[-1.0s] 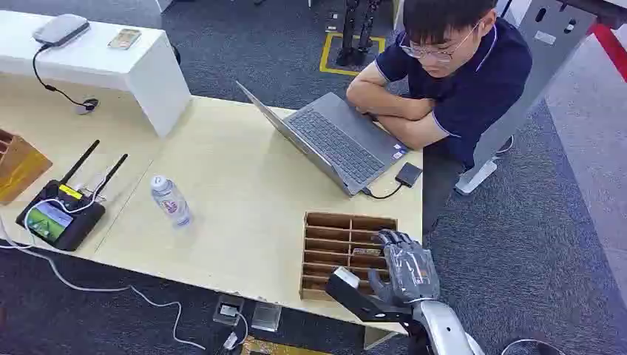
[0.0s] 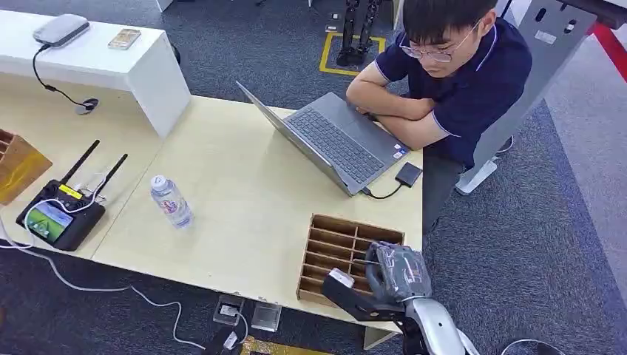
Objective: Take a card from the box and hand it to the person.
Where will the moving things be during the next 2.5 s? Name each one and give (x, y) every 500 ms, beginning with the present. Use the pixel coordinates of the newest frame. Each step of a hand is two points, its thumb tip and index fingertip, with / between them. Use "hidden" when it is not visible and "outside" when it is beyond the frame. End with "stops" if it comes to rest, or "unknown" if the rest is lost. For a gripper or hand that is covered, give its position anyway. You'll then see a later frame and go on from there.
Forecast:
small brown card: (367, 263) (372, 244) (377, 218) (377, 201) stops
five-fingered robot hand: (370, 266)/(369, 257) (377, 246)/(375, 238) (385, 220)/(383, 212) (386, 205)/(385, 197) (380, 206)/(381, 197) (378, 204)/(379, 196)
human hand: outside outside outside outside (410, 156)/(407, 174) (370, 192)/(367, 208)

